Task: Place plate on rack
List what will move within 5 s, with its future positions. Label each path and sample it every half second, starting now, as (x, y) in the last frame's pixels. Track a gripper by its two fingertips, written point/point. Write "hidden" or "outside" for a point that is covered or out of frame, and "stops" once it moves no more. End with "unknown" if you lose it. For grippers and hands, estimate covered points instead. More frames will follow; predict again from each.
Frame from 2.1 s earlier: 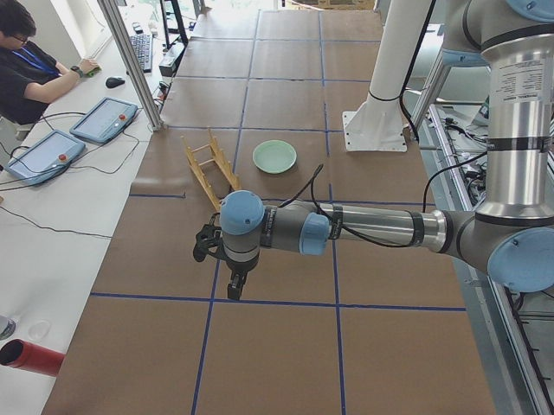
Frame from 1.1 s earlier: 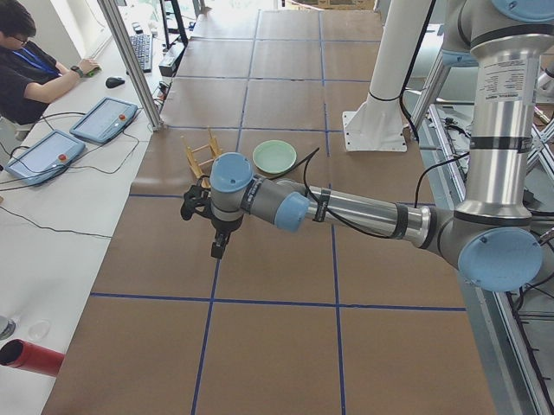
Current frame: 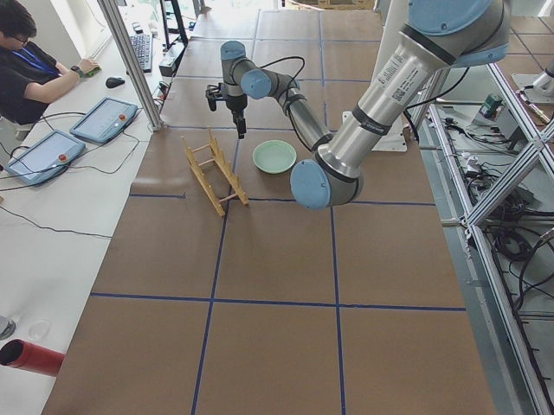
light green plate: (274, 156) (274, 156) (274, 157) (275, 157) (275, 157) (274, 157) (272, 147) (247, 122) (216, 96) (198, 91) (190, 104)
robot gripper: (241, 139)/(242, 135) (253, 143)/(255, 138) (265, 146)/(267, 141) (266, 146)/(268, 142) (267, 146)/(268, 144) (267, 147)/(268, 144) (265, 132)/(266, 129) (239, 104)/(239, 101) (207, 75)/(208, 73) (189, 70)/(189, 67) (182, 86)/(182, 83)

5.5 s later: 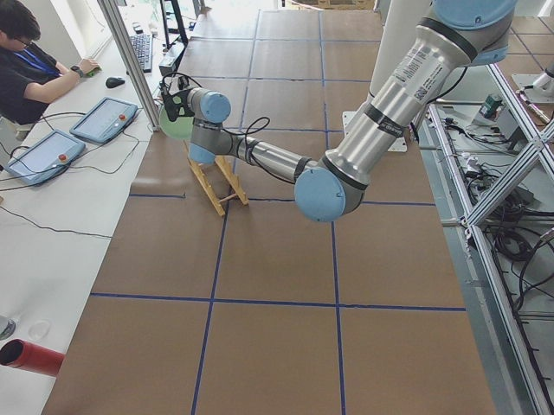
light green plate: (182, 118) (189, 126) (196, 134) (198, 137) (198, 137) hidden hidden (198, 137) stops
robot gripper: (175, 102)/(175, 99) (182, 110)/(182, 107) (189, 119)/(189, 115) (190, 125)/(190, 120) (191, 133)/(191, 127) (193, 180)/(195, 174) (207, 245)/(209, 238) (228, 321)/(229, 312) (227, 320)/(229, 312) (226, 313)/(228, 305) (225, 310)/(228, 302)

